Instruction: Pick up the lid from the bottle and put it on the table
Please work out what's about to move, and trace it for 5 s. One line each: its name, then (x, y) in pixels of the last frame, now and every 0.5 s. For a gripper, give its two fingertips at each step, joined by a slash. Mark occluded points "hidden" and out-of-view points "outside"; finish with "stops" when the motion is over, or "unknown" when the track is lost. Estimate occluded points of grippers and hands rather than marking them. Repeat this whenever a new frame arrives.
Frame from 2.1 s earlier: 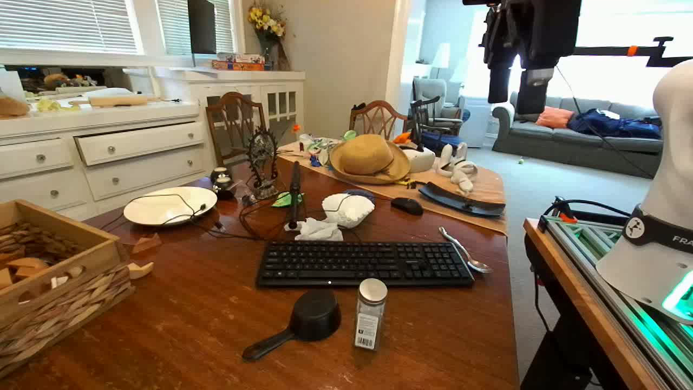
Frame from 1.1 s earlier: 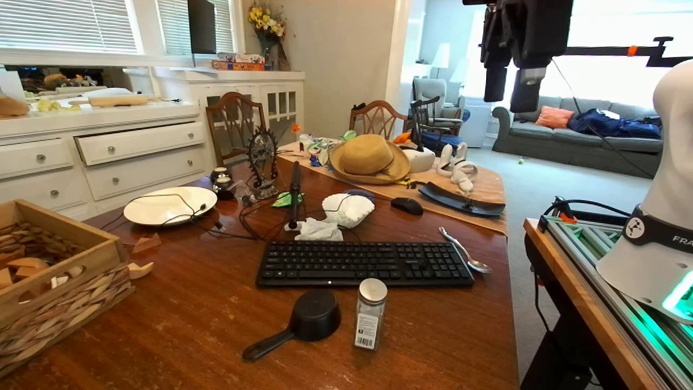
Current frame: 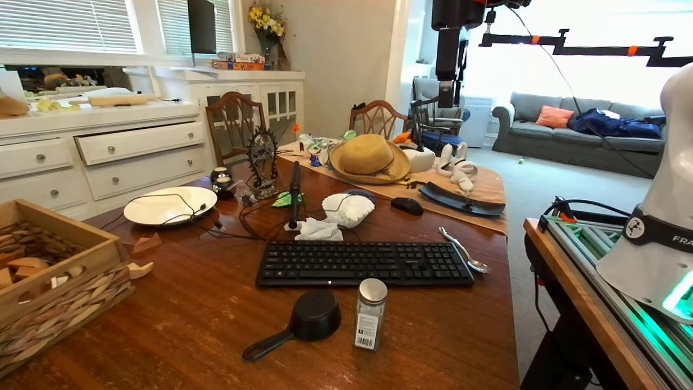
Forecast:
gripper: (451, 105)/(445, 109) (457, 115)/(449, 115) (457, 115)/(449, 115) (445, 113)/(435, 112) (407, 134)/(394, 139) (400, 142)/(387, 150) (389, 150)/(378, 159) (359, 197)/(353, 214) (384, 210)/(387, 234) (402, 188)/(402, 215) (400, 186)/(401, 212)

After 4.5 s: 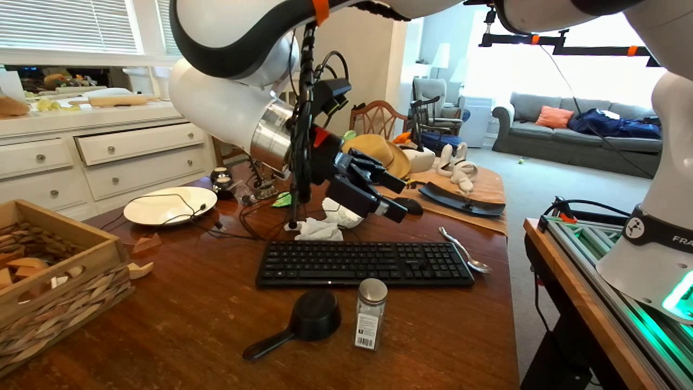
gripper: (402, 189)/(403, 215) (400, 186)/(401, 212) (401, 187)/(402, 214) (399, 200)/(403, 232) (390, 238)/(396, 279) (381, 254)/(386, 297) (379, 263)/(384, 307) (383, 270)/(388, 308) (388, 279)/(391, 301) (388, 281)/(392, 303) (389, 285)/(393, 308)

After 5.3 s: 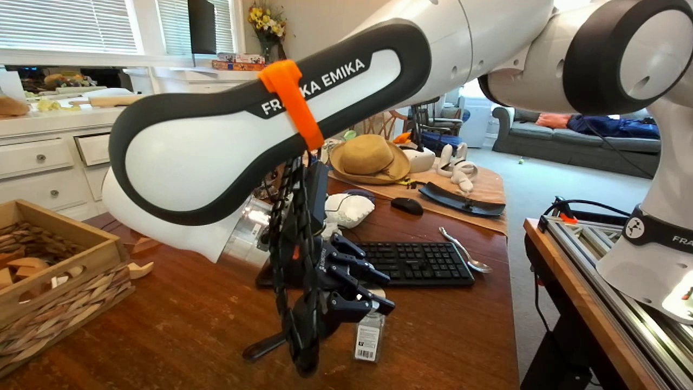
round silver lid: (371, 294) (353, 285) (341, 264) (338, 251) (342, 267) (343, 260) (346, 256) (349, 257) (352, 259) (349, 262) (347, 265)
gripper: (385, 282)/(390, 305) (367, 275)/(369, 297) (355, 257)/(353, 275) (355, 243)/(352, 255) (358, 260)/(358, 271) (357, 256)/(358, 268) (358, 250)/(360, 262) (358, 251)/(360, 263) (364, 253)/(367, 267) (363, 253)/(366, 269) (365, 256)/(370, 272)

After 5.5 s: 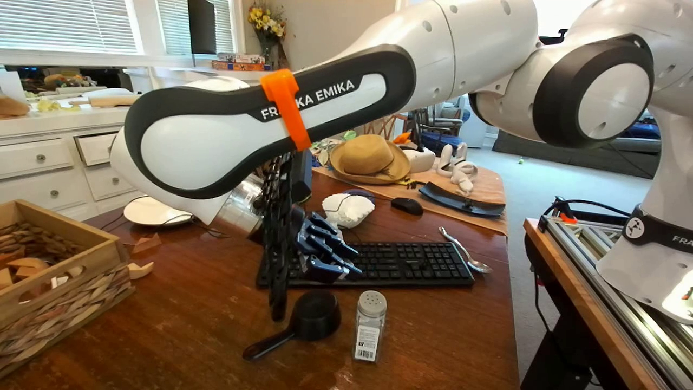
round silver lid: (344, 268) (334, 268) (337, 274) (340, 280) (340, 284) (343, 277) (346, 270) (337, 272) (335, 272) (335, 272) (336, 288)
gripper: (355, 257)/(358, 274) (344, 256)/(346, 273) (345, 263)/(350, 277) (347, 269)/(354, 283) (348, 272)/(354, 287) (350, 263)/(356, 280) (353, 257)/(360, 274) (342, 257)/(347, 275) (342, 257)/(347, 275) (342, 257)/(347, 275) (343, 272)/(347, 291)

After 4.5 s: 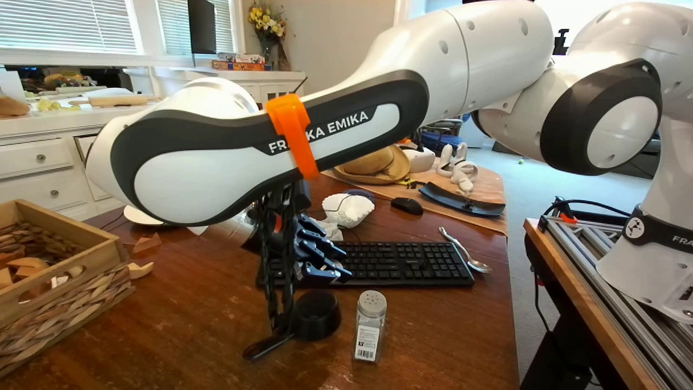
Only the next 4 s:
round silver lid: (335, 272) (336, 289) (331, 299) (324, 301) stops
gripper: (342, 257)/(347, 275) (343, 274)/(348, 293) (342, 285)/(347, 304) (333, 288)/(336, 308) (333, 288)/(336, 308) (333, 288)/(336, 308) (331, 282)/(335, 312) (330, 263)/(335, 303) (340, 205)/(347, 235)

